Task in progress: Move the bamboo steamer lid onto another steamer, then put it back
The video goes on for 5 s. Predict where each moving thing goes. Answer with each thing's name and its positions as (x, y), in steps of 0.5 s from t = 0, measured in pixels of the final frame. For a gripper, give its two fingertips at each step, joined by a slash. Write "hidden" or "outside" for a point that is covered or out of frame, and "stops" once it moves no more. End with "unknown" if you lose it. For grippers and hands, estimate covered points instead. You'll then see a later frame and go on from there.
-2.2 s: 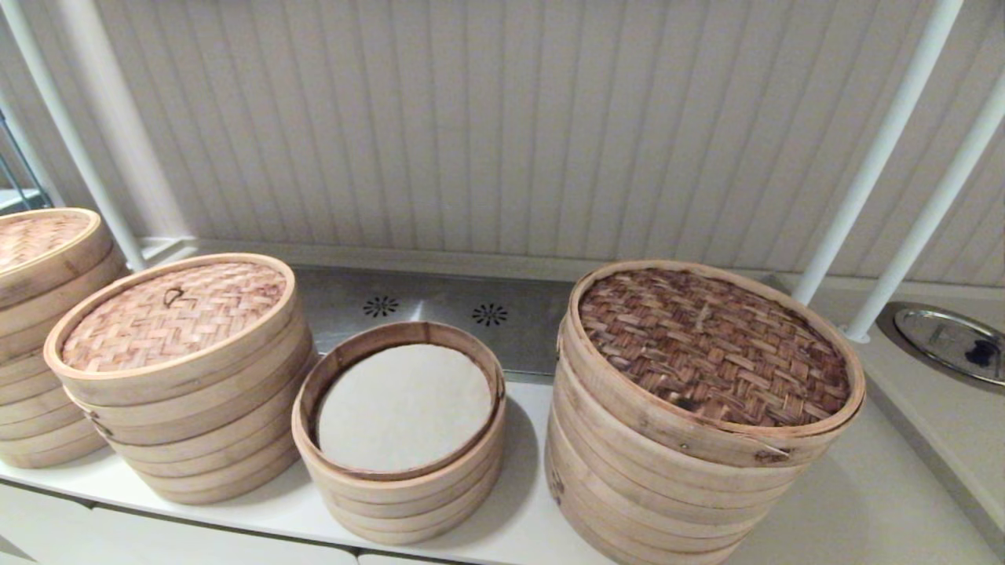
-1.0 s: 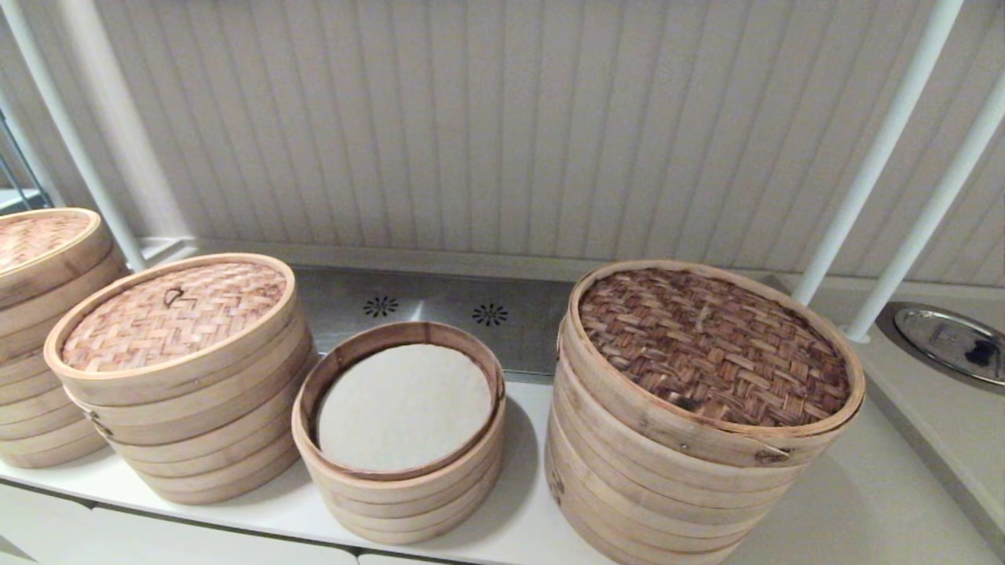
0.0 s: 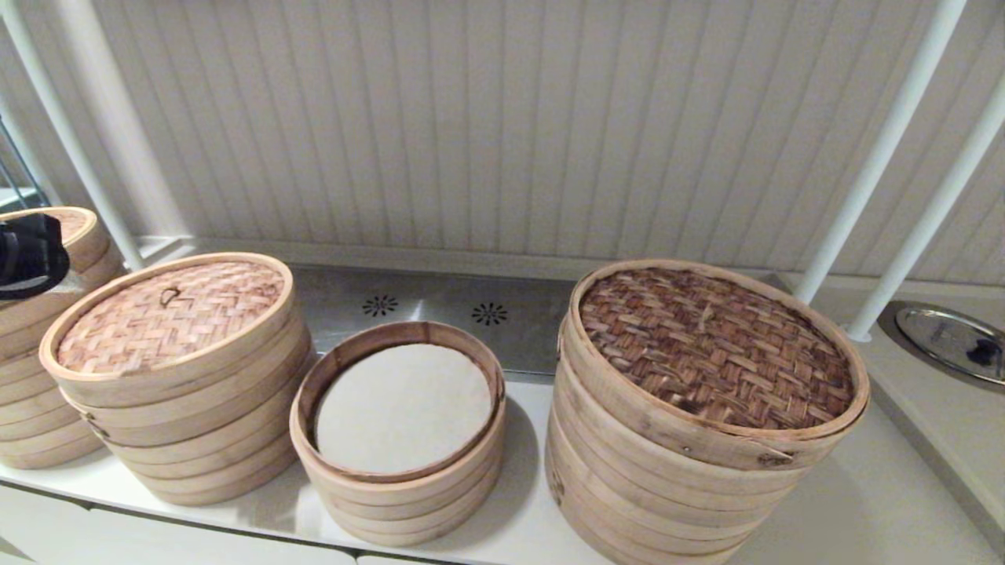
woven bamboo steamer lid: (173, 325) (173, 325) (173, 325) (173, 325) (173, 325) (170, 322) (168, 319) (163, 310) (163, 296) (192, 283) (246, 278)
robot's left gripper: (68, 284)/(70, 283) (95, 298)/(136, 289) (104, 301)/(176, 286) (131, 294)/(210, 282) (131, 301)/(215, 289) (151, 299)/(193, 293) (171, 301)/(174, 301) (165, 276)/(167, 276) (163, 260)/(165, 260) (186, 243)/(188, 242) (250, 233)/(252, 233)

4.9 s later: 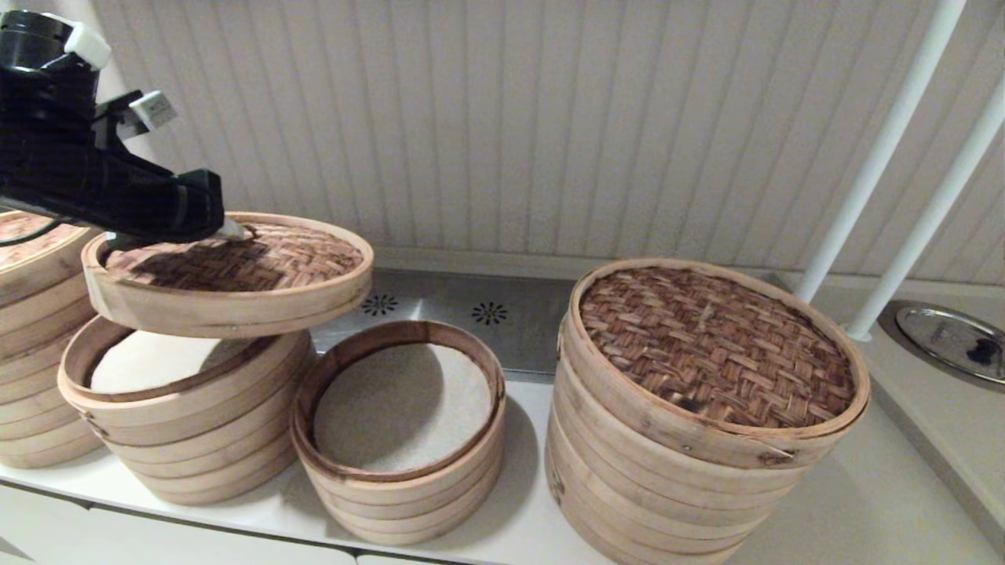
woven bamboo steamer lid: (229, 273) (294, 293) (361, 314) (379, 327) (397, 341) (412, 355) (412, 369) (408, 372) (406, 374) (404, 377) (404, 385)
robot's left gripper: (232, 233)/(234, 233) (294, 248)/(296, 248) (359, 268)/(360, 268) (385, 294)/(387, 294) (398, 304)/(400, 304) (411, 317)/(413, 317) (409, 332)/(411, 333) (404, 336)/(406, 336) (399, 334)/(401, 334) (394, 341)/(396, 341) (391, 356)/(393, 356)

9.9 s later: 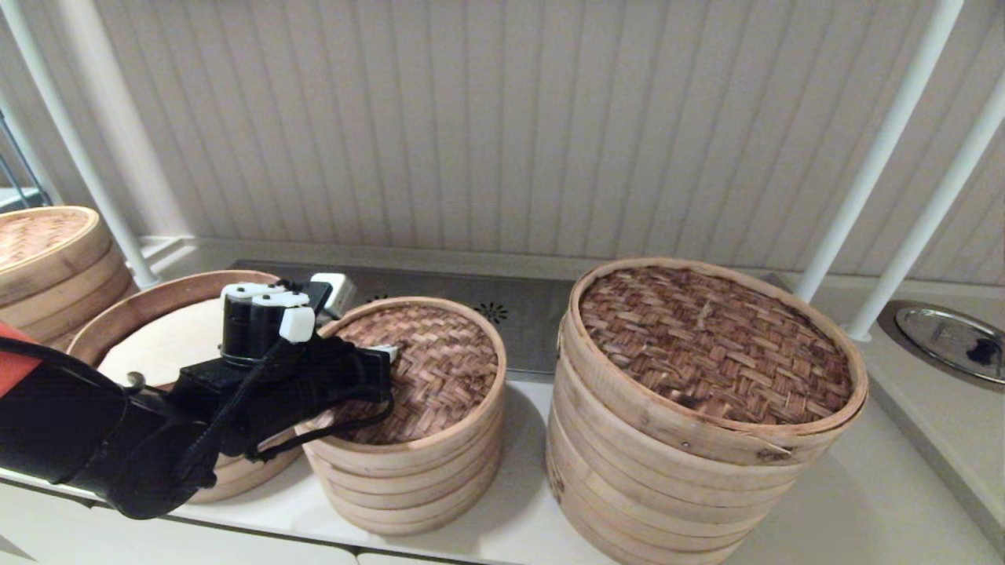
robot's left gripper: (388, 350)/(390, 350) (370, 346)/(392, 348) (341, 326)/(395, 330) (262, 340)/(269, 341) (95, 435)/(97, 435) (25, 530)/(27, 530) outside outside stops

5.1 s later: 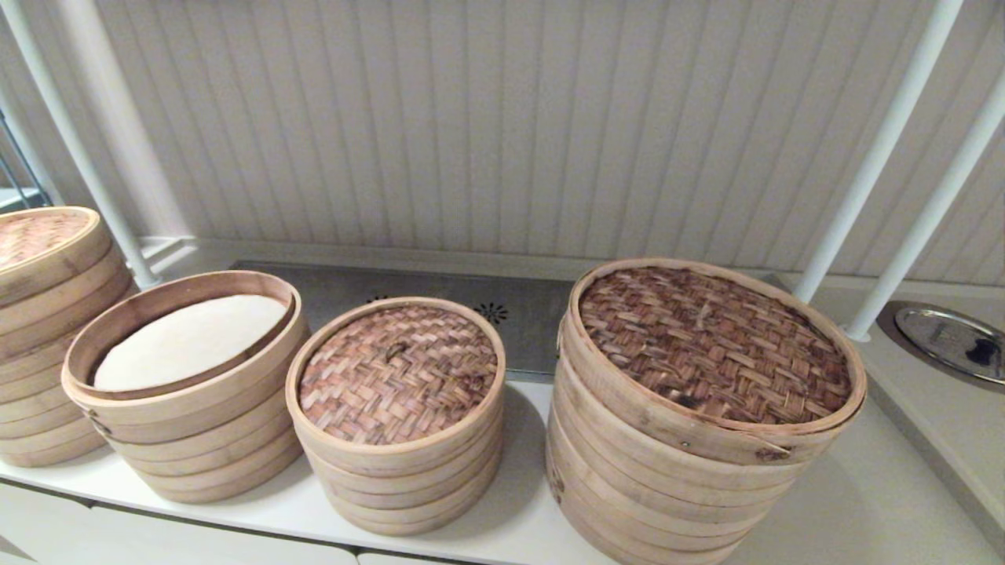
robot's left gripper: outside outside outside outside (95, 288)/(97, 288) (258, 317)/(259, 317) (328, 333)/(343, 340) (338, 334)/(381, 354) (358, 335)/(410, 361) (370, 341)/(412, 363) (391, 353)/(392, 354)

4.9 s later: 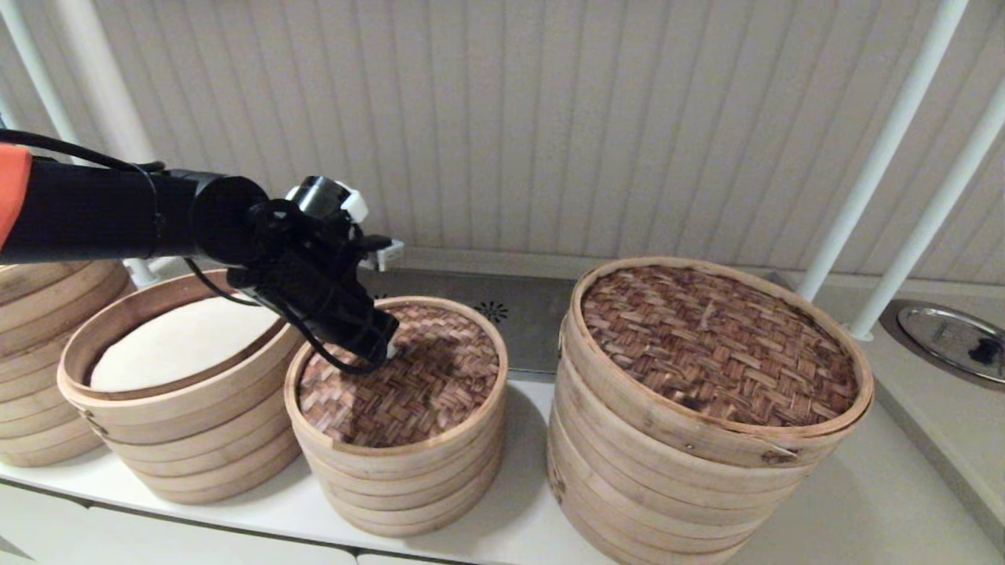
robot's left gripper: (390, 352)/(391, 353) (392, 351)/(393, 351) (389, 337)/(391, 338) (384, 319)/(385, 319) (381, 313)/(382, 314) (381, 314)/(409, 327) (382, 316)/(425, 344) (378, 315)/(424, 354) (389, 320)/(437, 364) (390, 324)/(438, 368) (395, 332)/(428, 361)

